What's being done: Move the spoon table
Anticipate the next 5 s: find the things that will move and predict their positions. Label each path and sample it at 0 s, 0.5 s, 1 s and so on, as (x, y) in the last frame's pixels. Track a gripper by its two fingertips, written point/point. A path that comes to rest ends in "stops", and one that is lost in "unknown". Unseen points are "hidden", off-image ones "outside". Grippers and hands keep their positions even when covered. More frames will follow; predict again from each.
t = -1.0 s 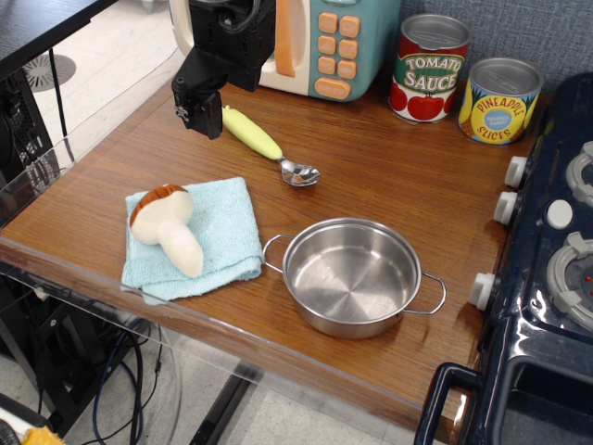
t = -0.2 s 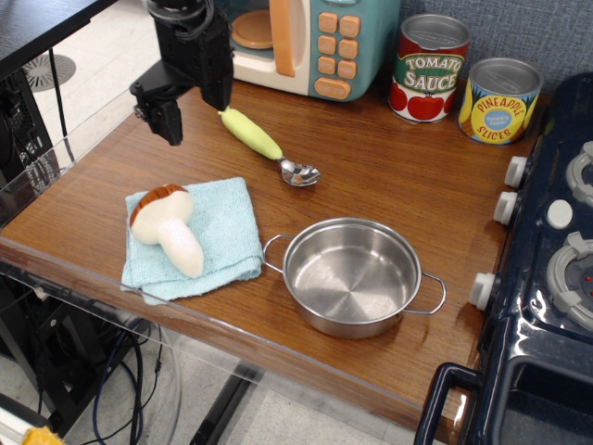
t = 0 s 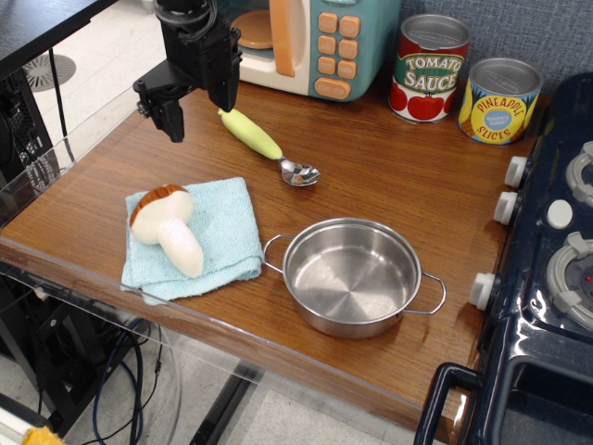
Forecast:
spoon with yellow-green handle: (269, 147) (269, 147) (269, 147) (270, 148) (303, 132) (343, 112) (391, 121) (409, 139) (409, 149) stops
black robot gripper: (177, 141)/(227, 110) (212, 142)/(261, 115) (244, 151)/(279, 135) (247, 150)/(274, 137) (276, 136)/(298, 121) (312, 120)/(329, 101) (360, 130)/(374, 108) (380, 148)/(393, 125) (380, 158)/(393, 136) (373, 169)/(399, 132) (367, 133)/(397, 95)

